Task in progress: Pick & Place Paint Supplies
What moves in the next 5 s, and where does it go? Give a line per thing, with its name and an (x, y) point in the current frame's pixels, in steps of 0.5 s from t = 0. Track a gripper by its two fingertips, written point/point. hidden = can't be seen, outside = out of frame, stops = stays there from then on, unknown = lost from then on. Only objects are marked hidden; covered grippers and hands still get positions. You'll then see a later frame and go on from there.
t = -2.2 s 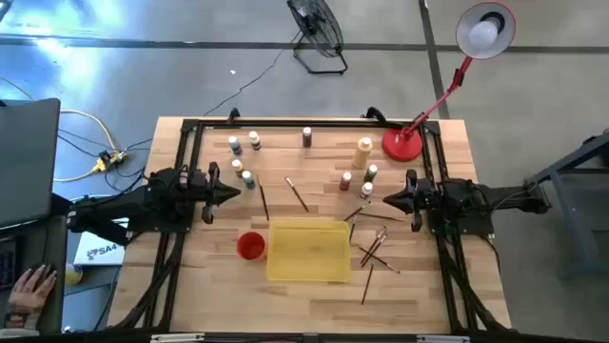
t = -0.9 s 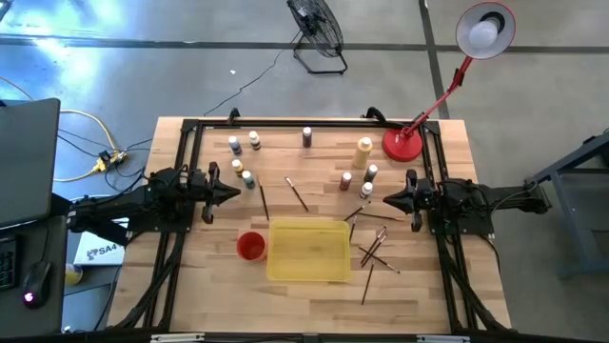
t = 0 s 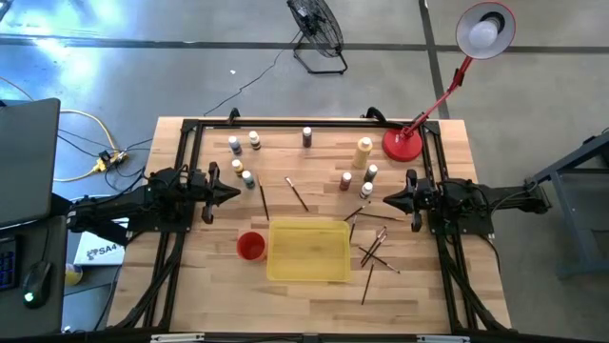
robot's left gripper: (241, 194)/(241, 194) (241, 194)/(241, 194) (241, 194)/(241, 194) (242, 194)/(242, 194) (241, 194)/(241, 194) (241, 194)/(241, 194) (242, 194)/(242, 194) (242, 194)/(242, 194) (241, 194)/(241, 194) (237, 186)/(237, 186) (232, 177)/(232, 177)
robot's right gripper: (384, 200)/(384, 199) (384, 200)/(384, 200) (384, 200)/(384, 199) (384, 200)/(384, 200) (384, 200)/(384, 199) (384, 200)/(384, 199) (384, 200)/(384, 199) (384, 200)/(384, 200) (384, 200)/(384, 200) (385, 197)/(385, 197) (389, 185)/(389, 185)

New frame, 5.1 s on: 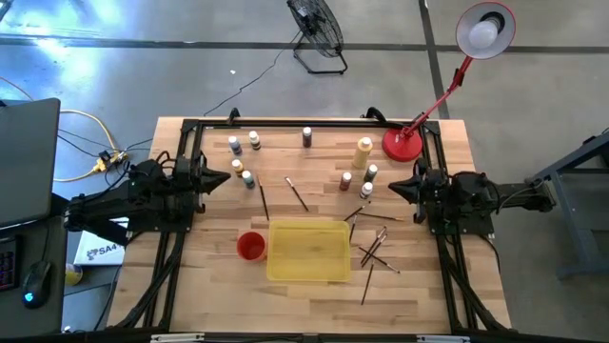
robot's left gripper: (233, 176)/(233, 176) (236, 173)/(236, 173) (241, 162)/(241, 162) stops
robot's right gripper: (388, 185)/(388, 185) (382, 181)/(382, 180) (382, 170)/(382, 170) (389, 163)/(389, 163) (387, 169)/(387, 169) (374, 170)/(374, 170) (367, 173)/(367, 172) (364, 171)/(364, 170) (371, 161)/(371, 161) (366, 169)/(366, 169) (371, 147)/(371, 147)

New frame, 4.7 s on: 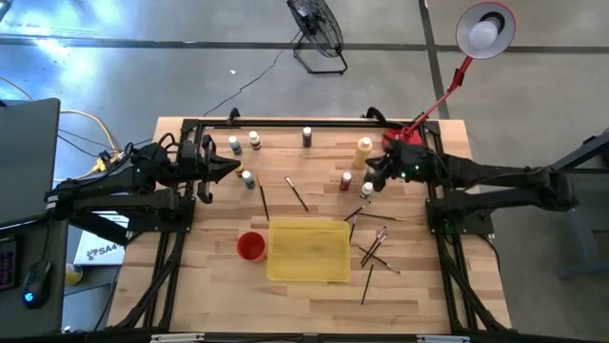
robot's right gripper: (365, 161)/(365, 161) (372, 145)/(372, 145) (368, 151)/(368, 150) (364, 147)/(373, 141) (363, 152)/(371, 142) (367, 156)/(373, 144) (362, 145)/(371, 137) (360, 145)/(369, 138) stops

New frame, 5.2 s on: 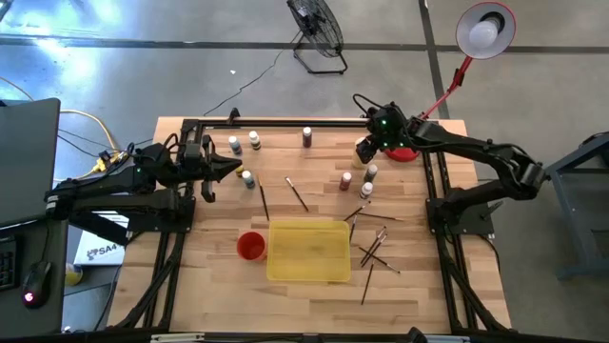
large tan paint bottle with white cap: (361, 153) (361, 153) (361, 153) (361, 153) (361, 153) (361, 153) (361, 152) (361, 152) (363, 142) (353, 155) (341, 172)
robot's right gripper: (358, 147)/(366, 140) (357, 147)/(365, 140) (356, 146)/(364, 140) (356, 146)/(364, 140) (356, 146)/(364, 140) (358, 144)/(364, 139) (360, 143)/(365, 139) (361, 142)/(365, 139) (366, 132)/(370, 129) (364, 127)/(368, 122) (349, 165)/(351, 159)

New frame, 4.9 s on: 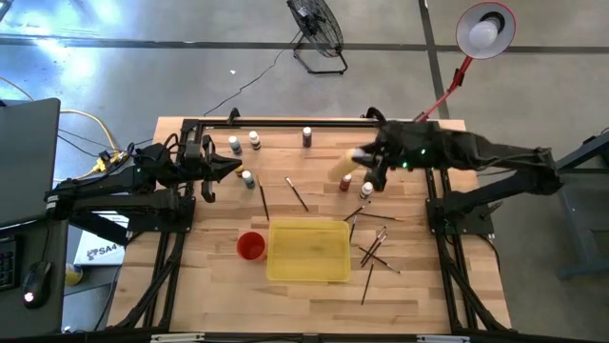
large tan paint bottle with white cap: (345, 165) (327, 196) (316, 215) (313, 223) (312, 226) (311, 228) (310, 231) stops
robot's right gripper: (353, 157)/(356, 151) (332, 189)/(334, 182) (320, 212)/(322, 205) (315, 219)/(317, 212) (314, 223)/(316, 216) (311, 225)/(313, 218) (307, 230)/(309, 223) stops

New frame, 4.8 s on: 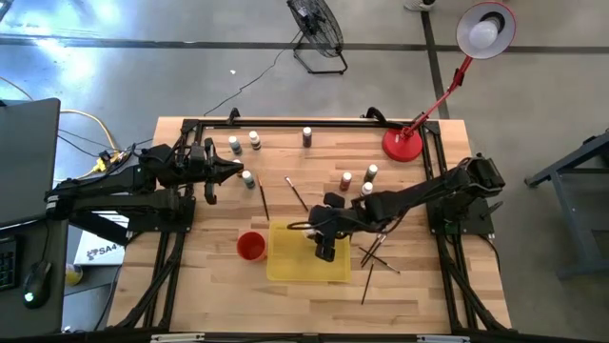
robot's right gripper: (309, 238)/(311, 227) (307, 235)/(311, 218) (318, 226)/(321, 208) (340, 212)/(346, 195) (359, 191)/(372, 184) (362, 183)/(375, 177) (347, 181)/(359, 173) (341, 182)/(351, 174) stops

